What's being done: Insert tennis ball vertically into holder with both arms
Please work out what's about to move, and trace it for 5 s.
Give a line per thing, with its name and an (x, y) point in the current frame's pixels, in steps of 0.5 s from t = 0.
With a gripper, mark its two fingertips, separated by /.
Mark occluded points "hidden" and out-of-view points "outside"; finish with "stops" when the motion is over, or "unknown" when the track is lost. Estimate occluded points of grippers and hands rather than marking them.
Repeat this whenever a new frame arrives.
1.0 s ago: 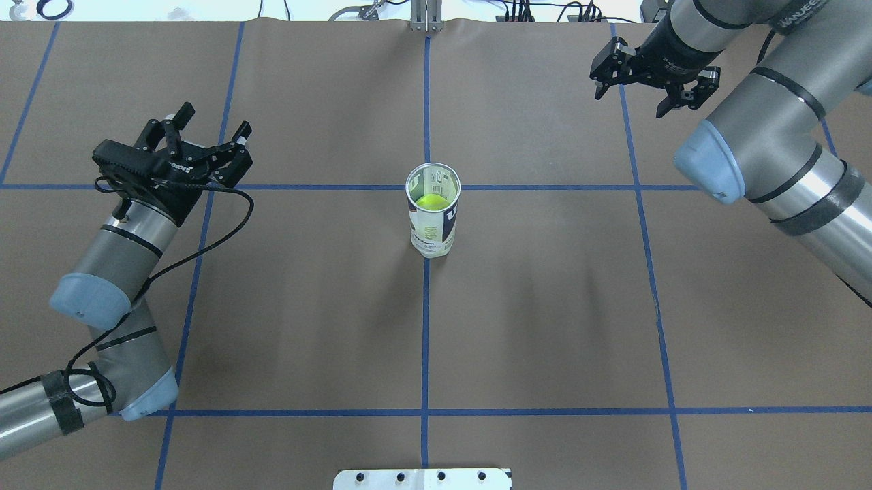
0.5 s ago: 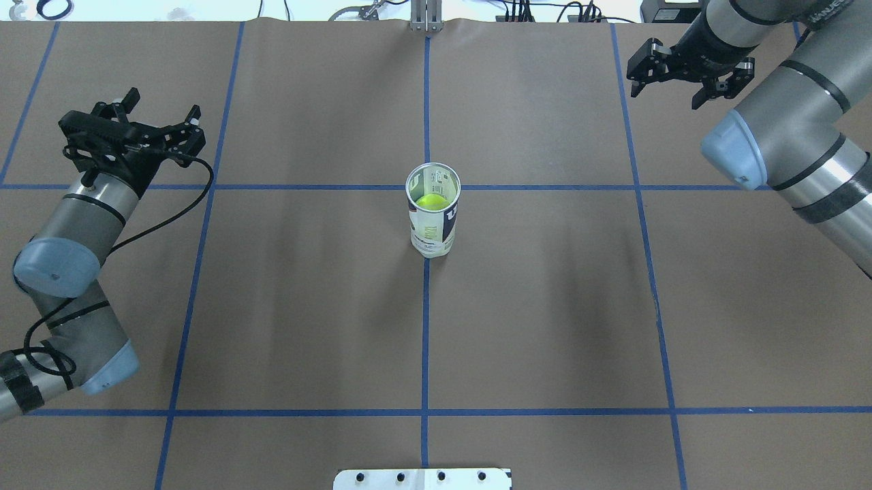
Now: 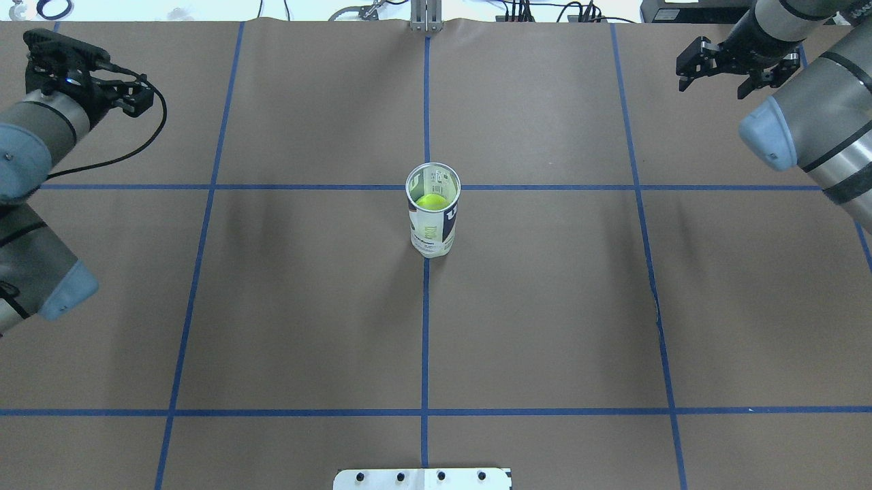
robot's left gripper: (81, 58)/(141, 78) (24, 62)/(83, 73) outside/(22, 119) outside outside outside outside stops
robot's right gripper: (680, 88)/(734, 95) (719, 91)/(774, 95) (782, 103)/(837, 107) (847, 135)/outside (858, 148)/outside (857, 147)/outside stops

